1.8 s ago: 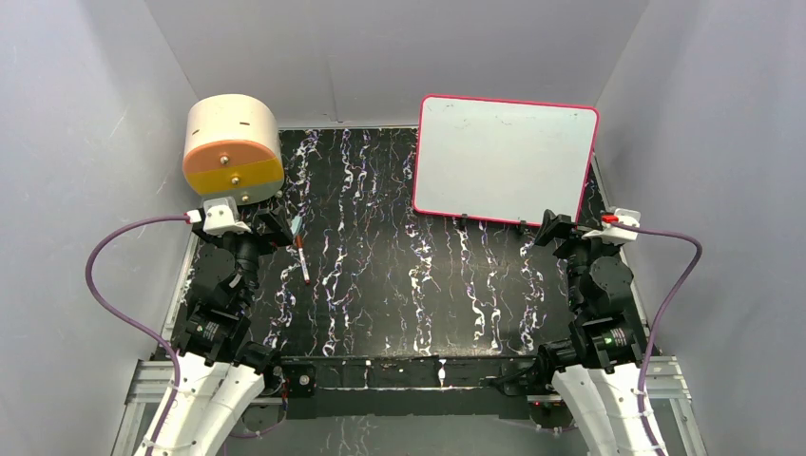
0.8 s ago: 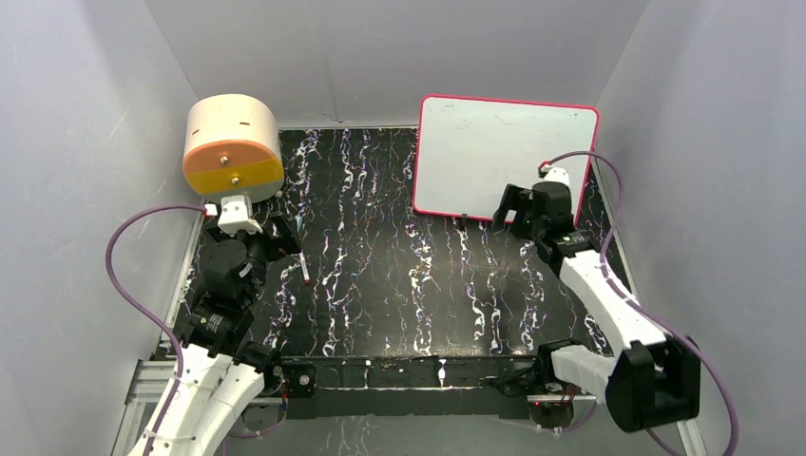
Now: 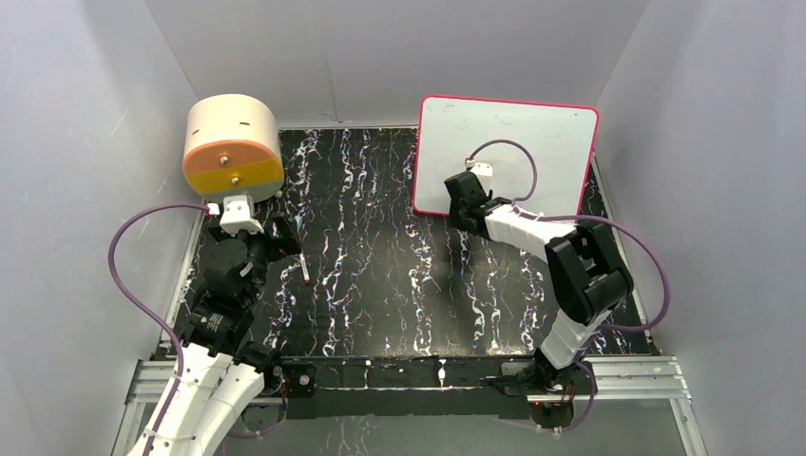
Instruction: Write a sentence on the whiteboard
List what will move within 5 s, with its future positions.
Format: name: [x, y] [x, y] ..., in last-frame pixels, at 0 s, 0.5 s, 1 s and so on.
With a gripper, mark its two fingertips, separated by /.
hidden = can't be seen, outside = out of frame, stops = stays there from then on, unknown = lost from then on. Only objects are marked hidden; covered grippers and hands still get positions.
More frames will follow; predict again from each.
red-framed whiteboard: [504, 160] [504, 160] [496, 166] [448, 194] [428, 204] [428, 202] stops
robot's left gripper: [252, 223]/[293, 218] [252, 223]/[293, 218] [252, 223]/[293, 218] [245, 226]/[286, 218] [240, 228]/[281, 218] [243, 229]/[283, 219] [245, 232]/[285, 221] [252, 237]/[291, 226] [270, 255]/[304, 244] [289, 257]/[302, 253] [299, 253]/[302, 253]
robot's right gripper: [458, 218]/[474, 220] [462, 221]/[469, 221] [456, 230]/[460, 230] [427, 264]/[431, 263] [415, 276]/[419, 275] [414, 271]/[418, 270] [415, 270]/[425, 266] [415, 260]/[444, 249] [437, 245]/[472, 237] [449, 239]/[486, 234] [454, 238]/[490, 234]

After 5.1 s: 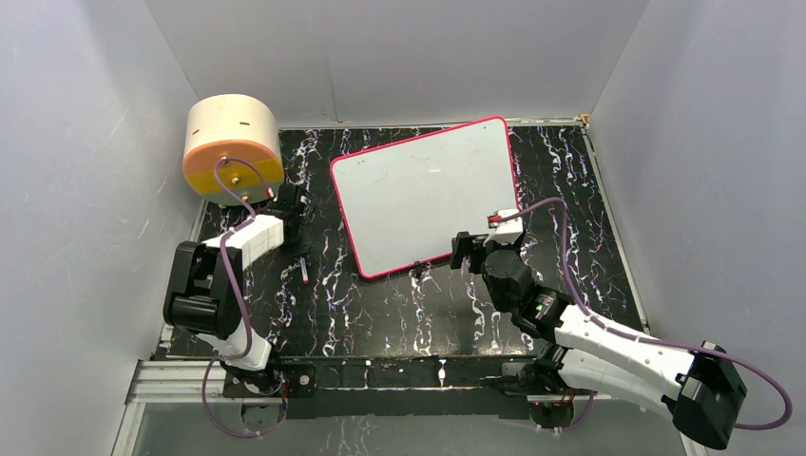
white marker pen: [302, 260] [297, 244] [316, 224] [335, 207] [358, 203] [373, 204] [380, 205] [382, 205] [382, 207] [386, 211] [387, 220]
red-brown marker cap: hidden [292, 223] [307, 203] [324, 186] [346, 183] [360, 185] [367, 188] [368, 188] [367, 190] [369, 195] [368, 205]
robot's left gripper: [299, 254]/[302, 253] [295, 238]/[298, 237] [308, 214]/[310, 213] [331, 198]/[332, 197] [357, 194]/[358, 194] [372, 199]/[373, 198] [377, 200]/[378, 199] [379, 200]/[380, 198] [381, 200]/[381, 199] [364, 215]/[373, 206] [353, 215]/[373, 204]
robot's right gripper: [454, 238]/[491, 234] [444, 244]/[480, 237] [424, 244]/[455, 229] [400, 240]/[425, 219] [386, 229]/[409, 208] [382, 215]/[400, 201] [386, 210]/[398, 203] [386, 209]/[396, 203] [388, 208]/[389, 207] [389, 213]/[391, 212] [390, 222]/[392, 221]

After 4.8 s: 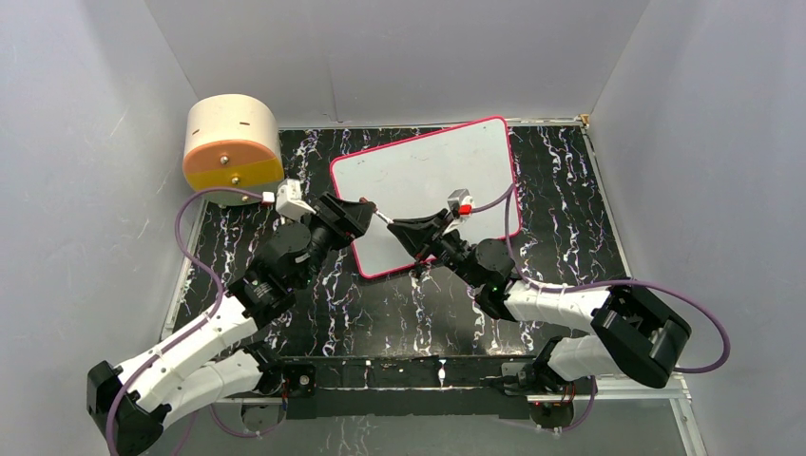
white marker pen: [387, 219] [387, 222] [388, 224] [391, 225] [399, 234] [406, 243] [415, 246] [423, 255] [428, 257] [431, 253] [435, 244]
red-brown marker cap: [368, 204] [368, 208] [370, 210] [370, 210] [356, 210] [334, 220] [317, 229] [308, 250] [306, 259] [306, 260] [297, 261]
robot's left gripper: [352, 213]/[372, 202] [361, 215]/[374, 203] [371, 213]/[377, 204] [375, 206]/[377, 204] [375, 211]/[376, 209] [335, 210]/[337, 207] [313, 225]/[316, 223] [307, 250]/[310, 249] [309, 259]/[313, 258] [306, 260]/[312, 259] [291, 237]/[311, 233]
robot's right gripper: [390, 221]/[392, 220] [392, 227]/[393, 225] [394, 227]/[396, 225] [394, 227]/[395, 225] [396, 233]/[398, 231] [409, 245]/[410, 243] [418, 247]/[420, 246] [425, 255]/[427, 254] [430, 256]/[432, 254] [431, 252]/[433, 251] [434, 242]/[436, 241]

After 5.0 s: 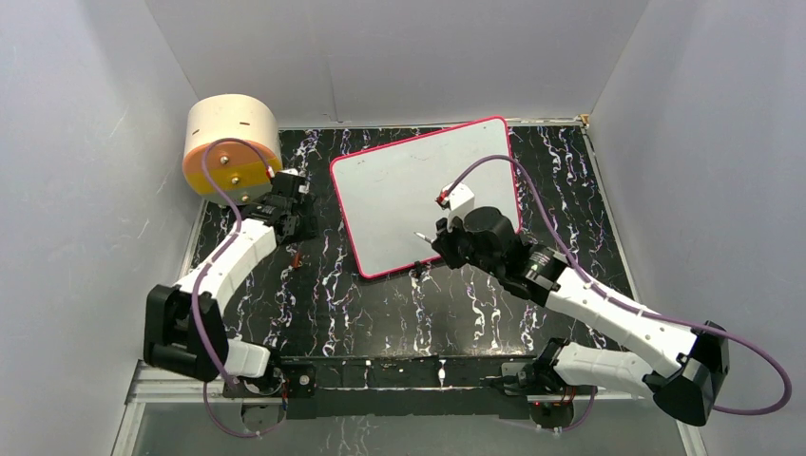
white marker pen: [435, 244] [439, 237] [442, 224] [438, 221] [430, 219] [419, 218] [410, 216] [405, 212] [401, 208] [383, 206] [373, 207]
robot's left gripper: [291, 237]/[311, 233] [293, 198]/[323, 191] [320, 162]/[341, 158] [345, 159]/[355, 157] [356, 159]/[358, 159] [355, 176]/[356, 176] stops
robot's right gripper: [434, 242]/[436, 241] [438, 235]/[440, 234] [442, 223]/[445, 222] [439, 215]/[442, 214] [429, 217]/[431, 215] [423, 217]/[425, 215] [411, 217]/[413, 214] [406, 212]/[408, 210] [403, 209]/[405, 207] [381, 206]/[383, 204] [375, 210]/[377, 208]

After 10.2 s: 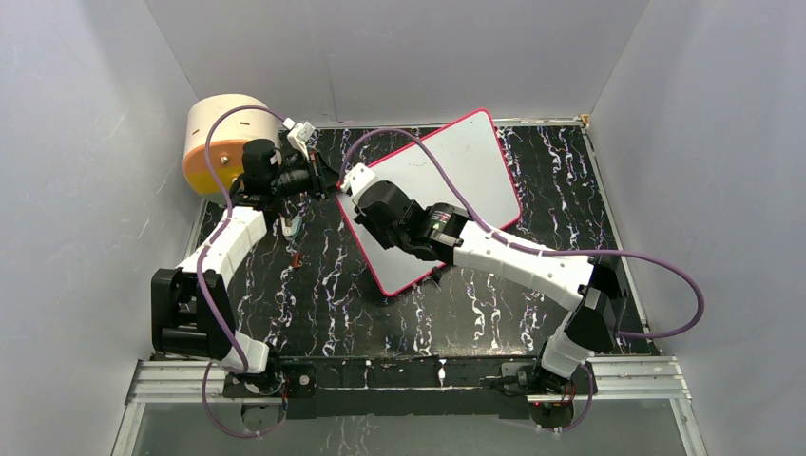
white marker pen: [368, 218] [369, 216] [371, 215] [371, 214] [370, 214] [373, 211] [379, 210] stops
robot's right gripper: [378, 225]/[380, 223] [375, 217]/[377, 215] [375, 217]/[377, 215] [374, 218]/[376, 217] [376, 216]/[378, 214] [379, 213]/[381, 211] [380, 213]/[383, 211] [389, 206]/[392, 205] stops

